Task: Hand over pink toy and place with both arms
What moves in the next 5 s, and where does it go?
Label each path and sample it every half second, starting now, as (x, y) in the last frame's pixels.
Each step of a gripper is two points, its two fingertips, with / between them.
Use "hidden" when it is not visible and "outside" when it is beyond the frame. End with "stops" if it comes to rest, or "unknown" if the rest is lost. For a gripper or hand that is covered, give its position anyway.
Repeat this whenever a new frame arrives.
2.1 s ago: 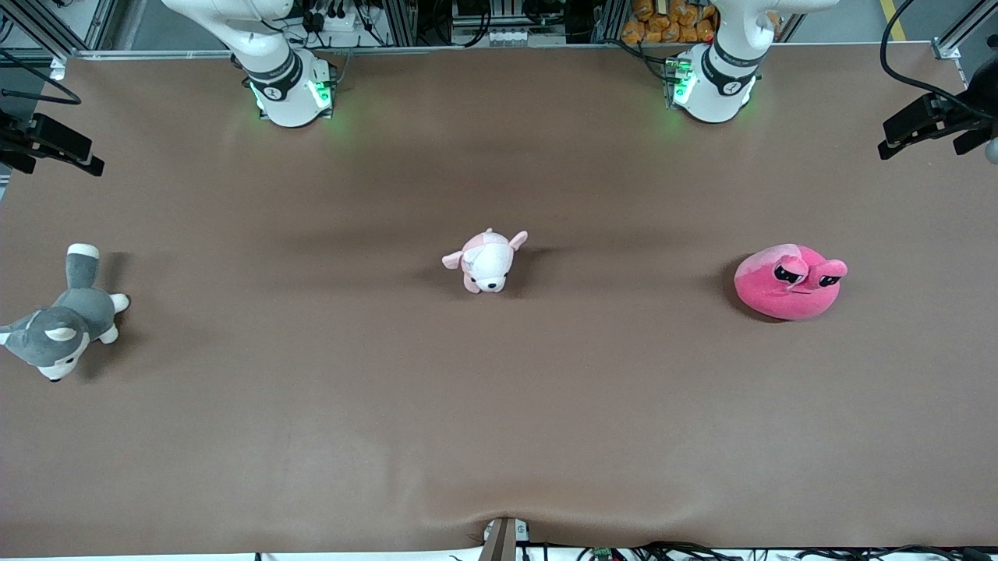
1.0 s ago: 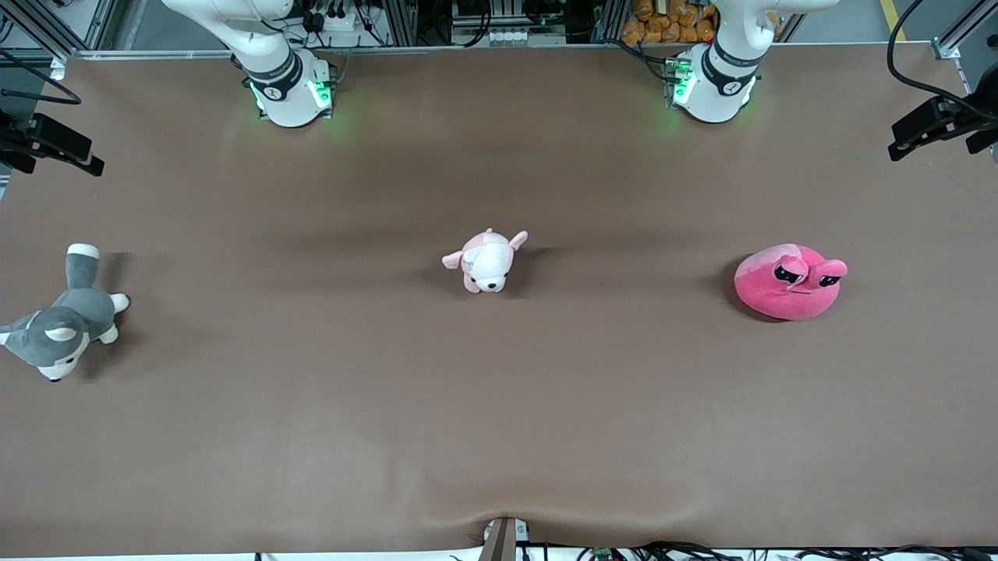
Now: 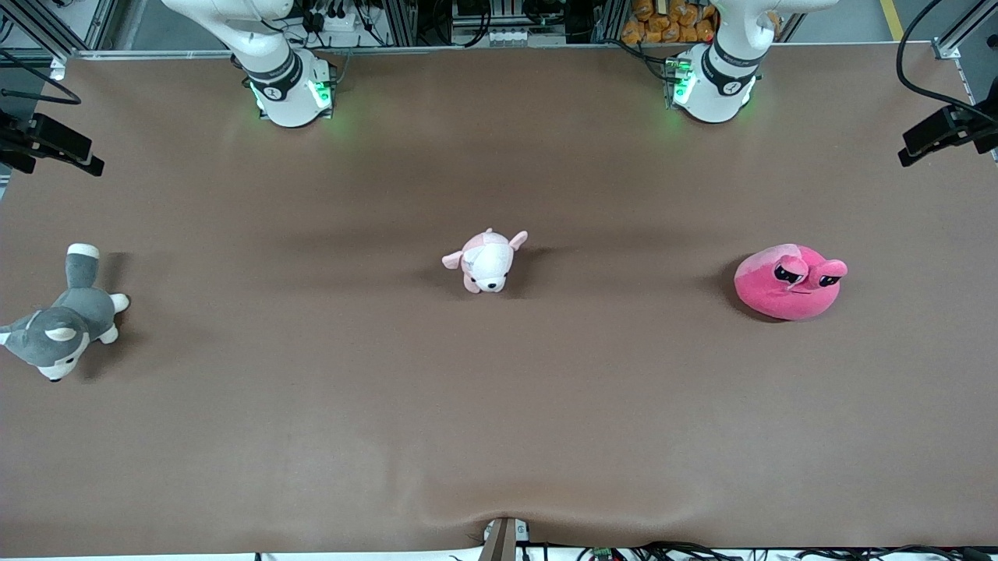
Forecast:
robot's left gripper: (908, 165)/(979, 151) (917, 191)/(970, 155) (954, 219)/(988, 171) (932, 257)/(933, 204) (893, 276)/(887, 225) (874, 295)/(867, 248) (853, 295)/(846, 249) (834, 291)/(828, 246) (831, 290)/(823, 246) (824, 282)/(820, 257) (824, 276)/(823, 269)

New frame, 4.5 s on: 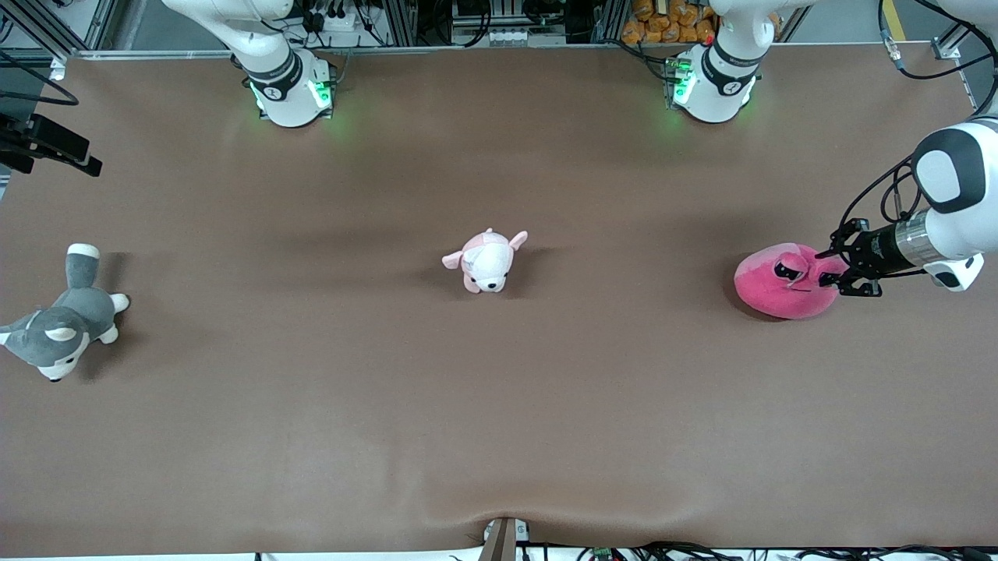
round bright pink plush toy: (789, 282) (777, 282) (765, 281) (743, 279) (676, 268) (594, 260) (539, 254) (493, 248) (488, 247) (437, 261) (314, 301)
robot's left gripper: (825, 283)/(821, 255) (824, 276)/(823, 269) (818, 266)/(817, 260) (773, 261)/(771, 254) (702, 248)/(700, 242) (619, 237)/(617, 230) (528, 229)/(526, 222) (499, 222)/(497, 215) (495, 220)/(493, 213) (495, 225)/(490, 210) (579, 267)/(557, 210)
robot's right gripper: (33, 167)/(97, 170) (33, 167)/(97, 170) (33, 168)/(97, 171) (56, 190)/(120, 192) (121, 187)/(172, 197) (212, 143)/(234, 183) (347, 154)/(364, 208) (441, 194)/(455, 244) (455, 228)/(458, 241) (434, 244)/(435, 250) (290, 287)/(291, 293)

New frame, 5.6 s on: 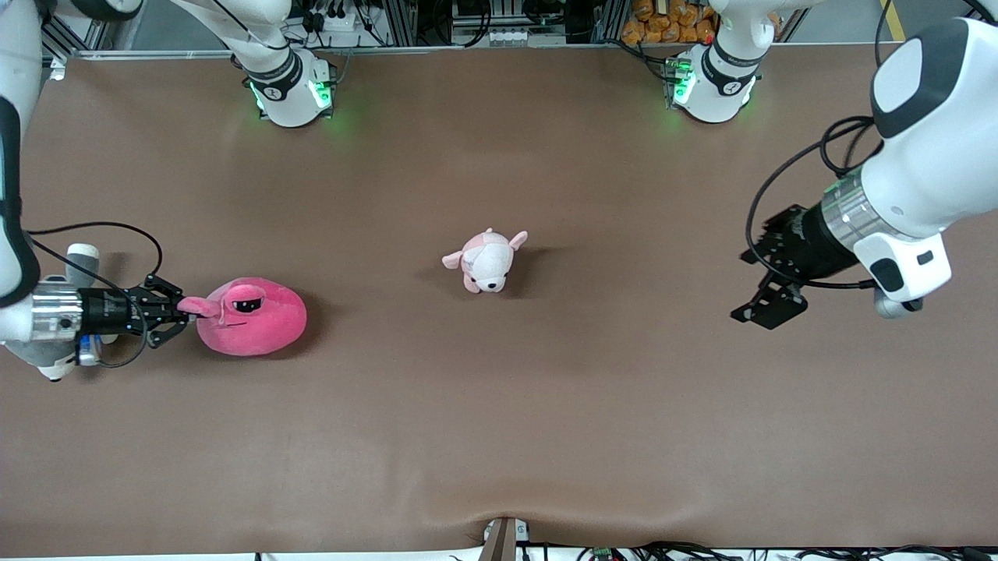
robot's left gripper: (740, 314)/(750, 260) (766, 315)/(788, 266) (798, 301)/(836, 264) (836, 280)/(888, 253) (860, 256)/(919, 233) (856, 216)/(918, 198) (854, 198)/(918, 182) (847, 191)/(912, 179) (846, 188)/(912, 176) (843, 179)/(911, 171) (851, 165)/(922, 161)
robot's right gripper: (209, 307)/(210, 312) (196, 296)/(200, 317) (90, 275)/(105, 311) (39, 216)/(82, 233) outside/(59, 141) (39, 144)/(108, 143) (41, 144)/(109, 143) (54, 153)/(124, 149) (52, 155)/(122, 151) stops

